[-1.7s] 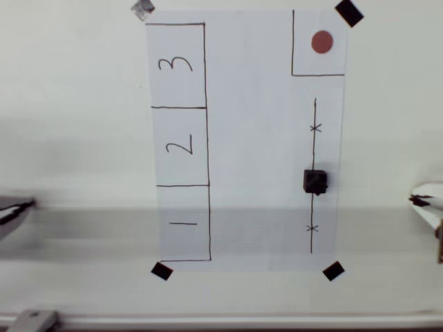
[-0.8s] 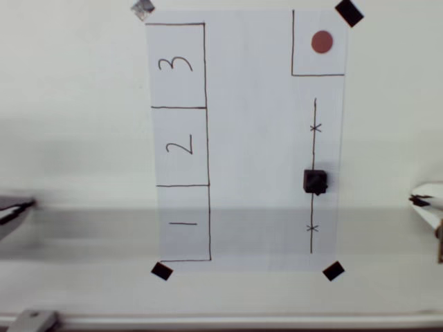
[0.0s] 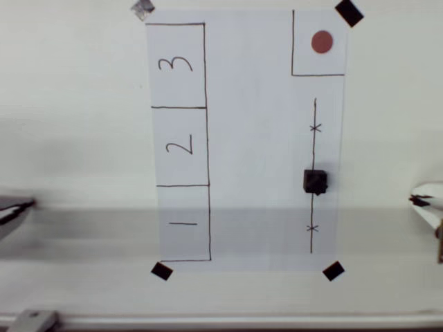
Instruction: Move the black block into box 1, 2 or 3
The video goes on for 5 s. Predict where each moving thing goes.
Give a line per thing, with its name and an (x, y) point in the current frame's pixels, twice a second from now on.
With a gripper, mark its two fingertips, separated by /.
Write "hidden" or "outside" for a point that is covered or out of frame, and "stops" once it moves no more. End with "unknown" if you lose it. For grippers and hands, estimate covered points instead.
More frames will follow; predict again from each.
gripper: (413, 195)/(413, 195) (413, 195)/(413, 195) (413, 195)/(413, 195) (413, 195)/(413, 195) (413, 195)/(413, 195) (412, 196)/(412, 198) (409, 198)/(409, 199) (408, 206)/(408, 214) (372, 206)/(372, 218) (339, 199)/(338, 218) (333, 188)/(333, 224)

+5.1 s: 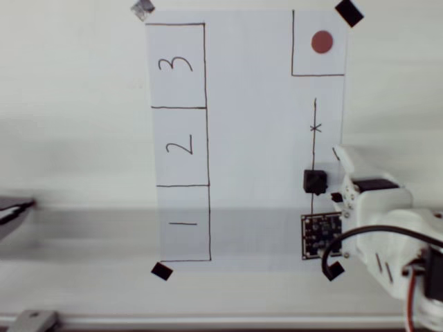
black block: (315, 181) (315, 181) (315, 181) (315, 181) (315, 181) (314, 187) (291, 197) (251, 188) (213, 162) (189, 149) (185, 145)
gripper: (333, 188)/(333, 227) (333, 199)/(334, 240) (317, 198)/(318, 239) (308, 198)/(310, 239) (313, 196)/(315, 235) (314, 196)/(314, 208) (292, 202)/(291, 215) (250, 194)/(248, 207) (218, 167)/(215, 180) (192, 157)/(189, 170) (188, 148)/(185, 161)

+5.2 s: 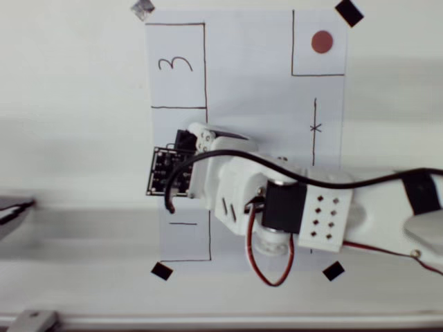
black block: (186, 142) (188, 139) (187, 133) stops
gripper: (192, 149)/(190, 162) (192, 147)/(188, 164) (192, 148)/(184, 183) (207, 164)/(199, 200) (248, 199)/(248, 199) (307, 220)/(307, 220) (361, 228)/(361, 228) (385, 214)/(385, 214) (385, 204)/(385, 204) (393, 200)/(393, 200) (413, 195)/(413, 195)

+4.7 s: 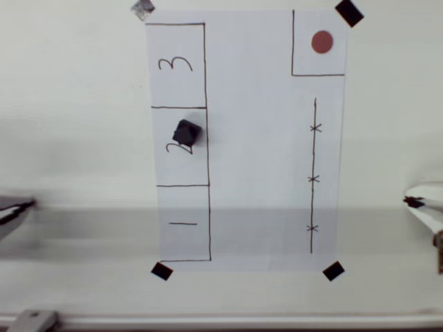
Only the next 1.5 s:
gripper: (404, 196)/(404, 196) (413, 193)/(413, 193) stops

